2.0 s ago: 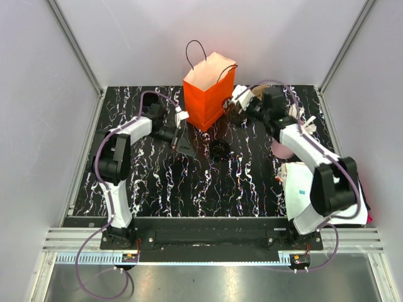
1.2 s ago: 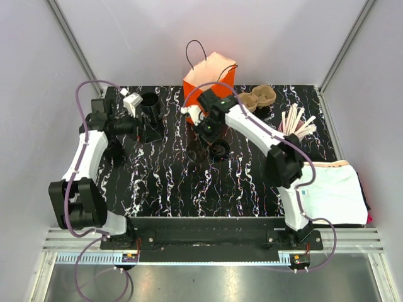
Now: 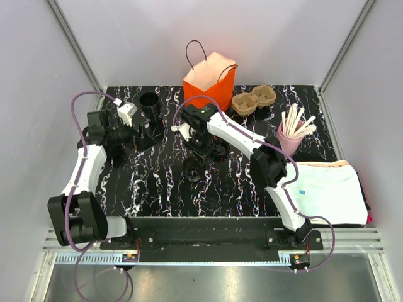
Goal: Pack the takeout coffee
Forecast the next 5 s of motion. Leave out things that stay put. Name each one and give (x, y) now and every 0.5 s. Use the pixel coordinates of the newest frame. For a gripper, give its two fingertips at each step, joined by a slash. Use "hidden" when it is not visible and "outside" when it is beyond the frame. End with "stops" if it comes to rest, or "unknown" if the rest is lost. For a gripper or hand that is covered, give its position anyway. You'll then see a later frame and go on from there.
black cup lid: (219, 150) (219, 150) (219, 150) (219, 150) (219, 150) (223, 147) (217, 134) (205, 130) (202, 137) (201, 137) (205, 136)
robot's left gripper: (142, 136)/(156, 142) (142, 137)/(156, 143) (142, 138)/(156, 144) (142, 138)/(156, 144) (141, 138)/(155, 144) (143, 137)/(156, 144) (152, 121)/(161, 135) (182, 119)/(180, 140) (207, 127)/(199, 152) (209, 138)/(204, 150) (208, 143)/(206, 147)
robot's right gripper: (202, 165)/(204, 163) (198, 164)/(206, 154) (221, 164)/(228, 150) (218, 157)/(224, 143) (218, 160)/(221, 151) (219, 155)/(219, 155) (217, 127)/(217, 127) (212, 137)/(212, 137) (206, 143)/(206, 143) (206, 143)/(206, 143) (215, 134)/(214, 133)

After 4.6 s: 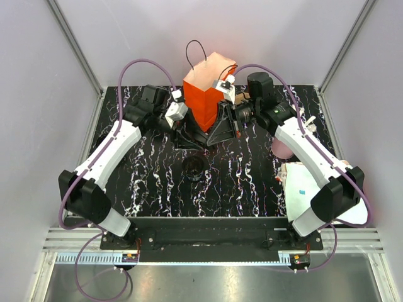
black cup lid: (201, 137) (206, 136) (198, 127) (192, 154) (193, 165) stops
robot's left gripper: (208, 139)/(205, 149) (208, 143)/(206, 147) (197, 135)/(197, 138) (189, 161)/(190, 163) (187, 169)/(187, 170) (187, 169)/(187, 170) (187, 168)/(187, 169) (186, 168)/(186, 169) (184, 164)/(184, 169) (160, 147)/(163, 153) (159, 147)/(165, 155)
robot's right gripper: (206, 143)/(206, 143) (216, 133)/(214, 130) (215, 133)/(219, 119) (206, 144)/(208, 132) (196, 154)/(197, 145) (191, 158)/(191, 152) (189, 155)/(189, 151) (189, 154)/(189, 151) (190, 155)/(190, 155) (196, 152)/(196, 152) (194, 157)/(194, 157)

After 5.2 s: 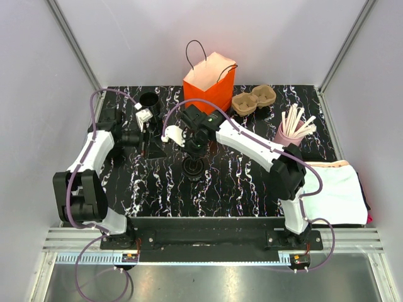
black cup lid: (193, 166) (193, 166) (191, 162) (191, 162) (189, 158) (192, 163) stops
robot's right gripper: (194, 158)/(194, 158) (195, 158)/(195, 158) (193, 154)/(193, 154) (193, 155)/(193, 155) (190, 149)/(190, 149) (194, 156)/(194, 156) (194, 157)/(194, 157) (195, 158)/(195, 158) (195, 158)/(195, 157) (196, 157)/(196, 157) (194, 154)/(194, 154)

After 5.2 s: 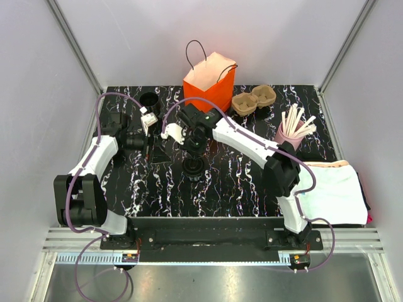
robot's left gripper: (166, 151)/(172, 159) (166, 151)/(172, 159) (166, 151)/(172, 160) (167, 152)/(173, 160) (180, 149)/(185, 156) (187, 155)/(193, 161) (189, 158)/(194, 164) (190, 161)/(194, 165) (191, 164)/(194, 166) stops
robot's right gripper: (195, 157)/(195, 157) (194, 156)/(194, 156) (194, 157)/(194, 153) (191, 157)/(195, 141) (202, 154)/(211, 143) (197, 160)/(205, 154) (197, 161)/(204, 157) (199, 162)/(204, 160) (201, 157)/(204, 156) (201, 159)/(203, 159) (200, 161)/(201, 161)

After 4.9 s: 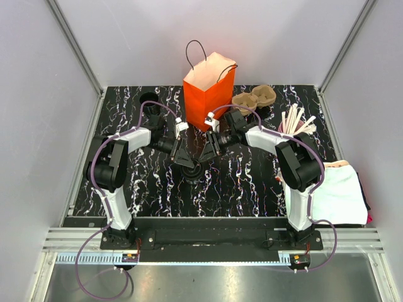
robot's right gripper: (200, 161)/(202, 161) (200, 162)/(200, 162) (200, 163)/(200, 163) (199, 165)/(199, 165) (199, 164)/(201, 163) (201, 165)/(208, 164) (197, 170)/(204, 169) (195, 169)/(199, 169) stops

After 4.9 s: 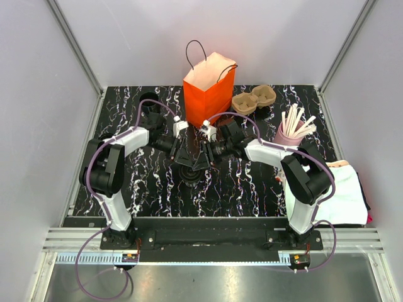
dark translucent coffee cup: (191, 174) (190, 179) (190, 181) (190, 181) (190, 181) (190, 181) (191, 180) (193, 176) (197, 170) (200, 166) (201, 164)
black cup lid: (190, 172) (189, 177) (189, 179) (189, 179) (189, 179) (190, 179) (190, 178) (193, 174) (197, 167) (200, 164) (201, 162)
robot's left gripper: (188, 163)/(193, 165) (185, 153)/(190, 155) (177, 162)/(180, 165) (174, 172)/(176, 174) (177, 174)/(179, 176) (178, 174)/(181, 174) (179, 174)/(181, 174) (181, 169)/(183, 171) (183, 165)/(186, 166) (188, 161)/(191, 162) (190, 158)/(192, 158)
robot's right gripper: (194, 170)/(198, 169) (193, 172)/(196, 171) (193, 173)/(196, 172) (193, 173)/(196, 172) (193, 173)/(196, 172) (193, 173)/(196, 172) (194, 173)/(197, 171) (196, 167)/(199, 166) (202, 159)/(205, 158) (204, 157)/(207, 156) (205, 156)/(209, 155)

